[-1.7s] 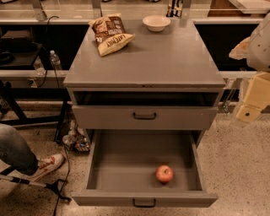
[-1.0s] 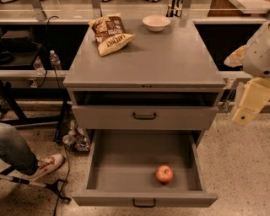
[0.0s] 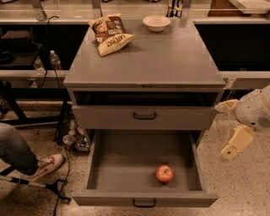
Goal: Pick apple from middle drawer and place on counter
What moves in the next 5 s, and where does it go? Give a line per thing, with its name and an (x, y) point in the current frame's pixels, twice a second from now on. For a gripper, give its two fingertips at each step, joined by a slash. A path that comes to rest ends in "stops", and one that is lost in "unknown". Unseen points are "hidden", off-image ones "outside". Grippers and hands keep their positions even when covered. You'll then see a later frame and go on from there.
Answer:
robot gripper with yellow fingers: (222, 159)/(215, 108) (209, 160)/(208, 112) (199, 164)/(202, 119) (191, 169)/(198, 126) (183, 174)/(192, 133) (174, 179)/(184, 141) (166, 185)/(177, 149) (163, 185)/(173, 151) (160, 186)/(171, 153) (158, 186)/(168, 154) (156, 183)/(164, 159)

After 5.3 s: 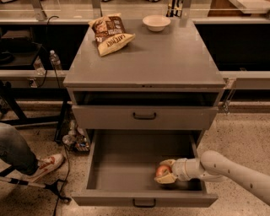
red apple: (164, 173) (166, 171) (171, 164) (176, 158) (182, 154) (193, 147) (208, 135) (210, 130) (218, 116) (224, 104) (226, 95)
robot gripper with yellow fingers: (155, 179)/(160, 164) (157, 176)/(162, 161) (163, 170)/(167, 154) (168, 164)/(171, 148) (173, 161)/(176, 144) (183, 154)/(187, 136) (196, 142)/(202, 123) (198, 137)/(204, 118) (205, 123)/(213, 103) (211, 111)/(219, 90) (212, 102)/(221, 81)

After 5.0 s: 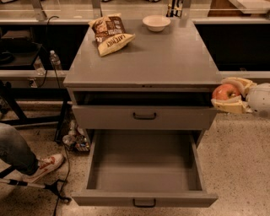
red apple: (226, 95) (223, 83) (218, 74) (213, 66) (207, 57) (199, 54) (188, 50) (179, 55) (175, 59) stops
robot gripper with yellow fingers: (212, 102)/(221, 81) (208, 89)/(218, 70) (204, 79)/(214, 61) (199, 70)/(209, 53) (194, 61)/(204, 45) (186, 56)/(196, 42) (174, 51)/(184, 40) (165, 55)/(175, 45) (162, 59)/(171, 48) stops

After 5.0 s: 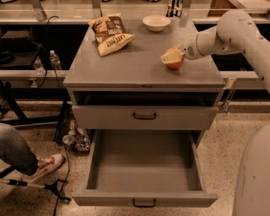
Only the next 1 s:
robot gripper with yellow fingers: (161, 59)/(170, 48) (159, 63)/(173, 46) (160, 64)/(176, 43)

